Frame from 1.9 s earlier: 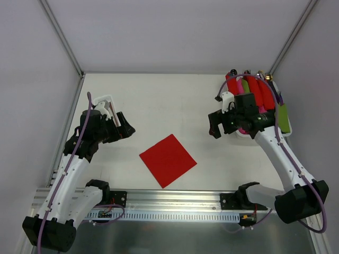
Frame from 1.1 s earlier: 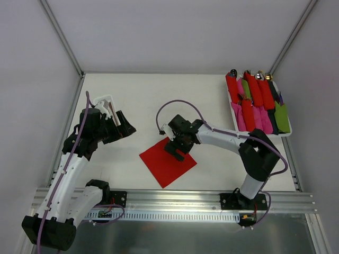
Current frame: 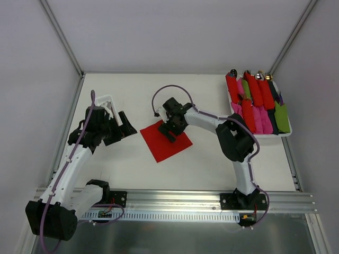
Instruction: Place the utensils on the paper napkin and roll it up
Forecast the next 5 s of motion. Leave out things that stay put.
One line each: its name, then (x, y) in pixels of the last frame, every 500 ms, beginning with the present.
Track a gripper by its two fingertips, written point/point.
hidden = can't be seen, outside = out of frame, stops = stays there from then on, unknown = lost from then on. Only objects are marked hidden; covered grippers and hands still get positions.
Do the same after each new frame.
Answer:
copper knife: (114, 115) (114, 115) (114, 115) (114, 115) (114, 115) (114, 115) (114, 115) (114, 115) (113, 115) (113, 113) (123, 99)
robot's left gripper: (120, 138)/(136, 131) (112, 134)/(126, 123) (100, 109)/(109, 101) (108, 110)/(109, 109) (110, 115)/(112, 113) (112, 116)/(115, 114) (112, 116)/(114, 115) (110, 117)/(112, 116) (111, 116)/(112, 116) (108, 113)/(109, 112) (123, 92)/(124, 92)
robot's right gripper: (171, 142)/(180, 131) (177, 136)/(185, 126) (175, 126)/(184, 113) (192, 124)/(204, 112) (194, 126)/(207, 116) (195, 125)/(208, 116) (197, 123)/(211, 115) stops

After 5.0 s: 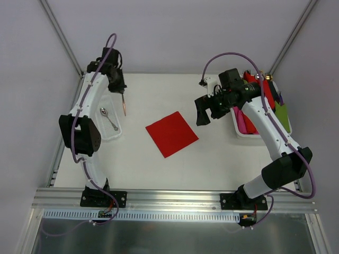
copper knife: (123, 99) (169, 121) (173, 127) (173, 128) (172, 128) (171, 128) (172, 128) (173, 128) (172, 128) (169, 128) (169, 128)
robot's left gripper: (123, 92)/(124, 92) (171, 114)/(172, 114) (175, 122)/(175, 122) (175, 127)/(176, 127) (173, 125)/(174, 126) (172, 126)/(173, 126) (173, 125)/(174, 125) (173, 126)/(173, 126) (171, 126)/(174, 125) (164, 119)/(171, 119) (109, 115)/(115, 111)
robot's right gripper: (198, 124)/(211, 116) (212, 118)/(226, 115) (214, 117)/(228, 115) (214, 118)/(228, 115) (214, 118)/(228, 116) (214, 118)/(228, 116) (214, 118)/(227, 117) (214, 118)/(227, 117) (214, 118)/(227, 117) (214, 118)/(227, 117) (213, 121)/(226, 119)

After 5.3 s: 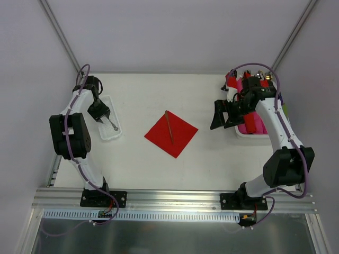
silver spoon: (109, 119) (109, 119) (111, 112) (113, 106) (124, 106) (152, 115) (169, 123) (175, 125) stops
robot's left gripper: (103, 122)/(108, 118) (106, 118)/(110, 116) (110, 119)/(110, 118) (111, 105)/(111, 105) (121, 101)/(122, 101) (152, 110)/(153, 110) (176, 122)/(177, 122) (176, 124)/(176, 124) (173, 124)/(174, 124) (172, 124)/(174, 124) (171, 110)/(175, 110)
robot's right gripper: (211, 128)/(224, 127) (202, 123)/(212, 123) (189, 124)/(195, 125) (187, 129)/(191, 130) (187, 132)/(191, 134) (183, 120)/(190, 124) (199, 112)/(212, 113) (205, 112)/(219, 112) (204, 112)/(218, 113) (204, 111)/(218, 112) (205, 117)/(214, 117)

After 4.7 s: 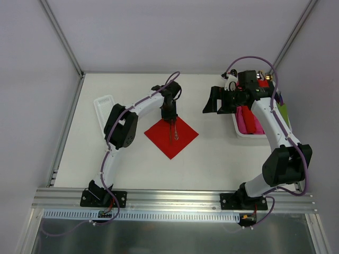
robot's left gripper: (172, 124)/(175, 124) (164, 111)/(167, 110) (158, 130)/(159, 130) (160, 135)/(161, 135) stops
robot's right gripper: (204, 112)/(217, 112) (201, 125)/(205, 125) (184, 131)/(186, 130) (180, 130)/(182, 129) (178, 130)/(182, 129) (177, 131)/(181, 129) (177, 131)/(181, 129) (178, 130)/(181, 129) (178, 131)/(182, 129) (177, 132)/(182, 130) (175, 132)/(181, 130)

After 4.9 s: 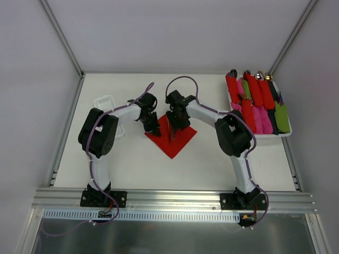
red paper napkin: (171, 134) (171, 134) (167, 136) (166, 137) (165, 137) (165, 137) (164, 138) (164, 137) stops
robot's left gripper: (159, 136)/(160, 135) (159, 136)/(160, 135) (151, 134)/(156, 133) (139, 114)/(145, 111) (130, 117)/(136, 113) (129, 118)/(135, 114) (129, 120)/(136, 114) (129, 125)/(138, 119) (133, 132)/(139, 128) (144, 136)/(147, 135) (152, 140)/(152, 140)
robot's right gripper: (175, 132)/(181, 130) (174, 133)/(181, 130) (170, 133)/(178, 129) (170, 145)/(173, 141) (160, 164)/(161, 159) (161, 160)/(161, 159) (159, 161)/(159, 161) (161, 148)/(161, 148) (164, 143)/(164, 143) (166, 140)/(166, 140) (167, 140)/(167, 140)

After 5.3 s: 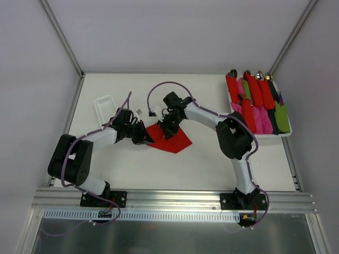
robot's left gripper: (154, 142)/(154, 141) (155, 143)/(155, 143) (156, 143)/(156, 143) (159, 144)/(159, 143) (164, 142)/(164, 142) (164, 142)/(164, 142) (163, 142)/(163, 142) (161, 136)/(162, 135) (169, 140)/(169, 140) (164, 144)/(164, 144) (162, 144)/(162, 144)
robot's right gripper: (166, 139)/(166, 139) (167, 140)/(167, 140) (171, 134)/(172, 132) (183, 132)/(185, 132) (170, 143)/(170, 143) (175, 139)/(175, 140) (179, 140)/(180, 140) (181, 141)/(181, 141) (181, 141)/(181, 141) (181, 141)/(181, 142) (184, 140)/(185, 140)

